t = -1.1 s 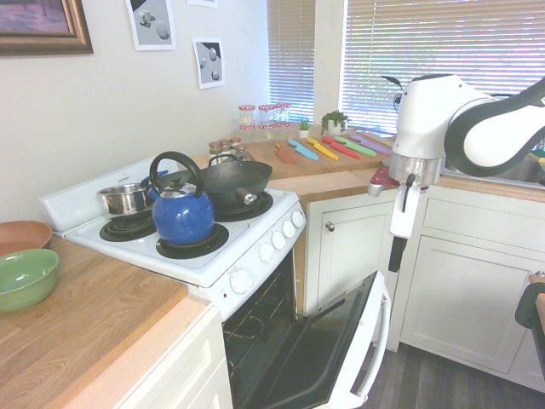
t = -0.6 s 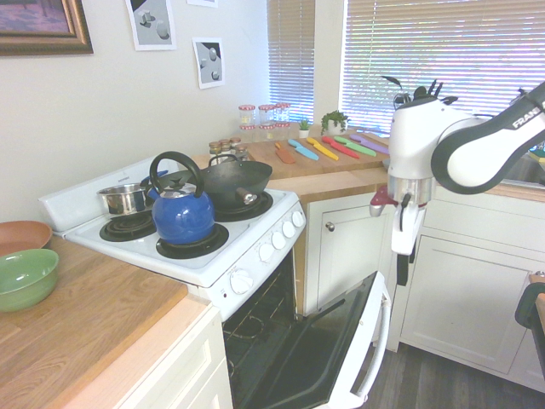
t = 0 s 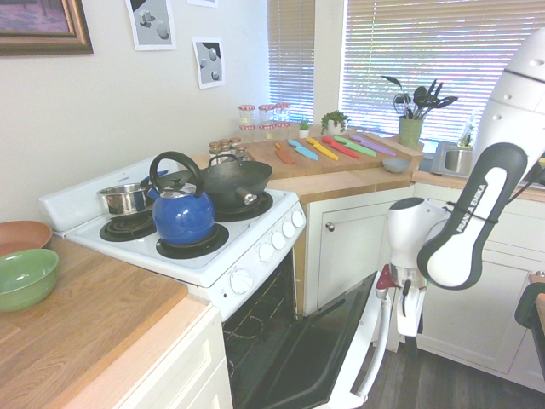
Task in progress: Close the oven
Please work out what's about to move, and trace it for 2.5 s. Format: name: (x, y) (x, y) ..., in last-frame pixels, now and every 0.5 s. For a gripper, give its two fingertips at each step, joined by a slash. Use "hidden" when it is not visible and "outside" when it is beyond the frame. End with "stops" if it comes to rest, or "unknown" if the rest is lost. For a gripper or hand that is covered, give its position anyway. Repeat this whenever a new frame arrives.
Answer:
white oven door: (323, 354) (323, 354) (323, 354) (316, 353) (296, 353) (279, 354)
robot gripper: (410, 358)/(419, 333) (397, 361)/(405, 337) (383, 364)/(390, 340) (356, 357)/(366, 335) (319, 345)/(332, 324) (291, 337)/(307, 316)

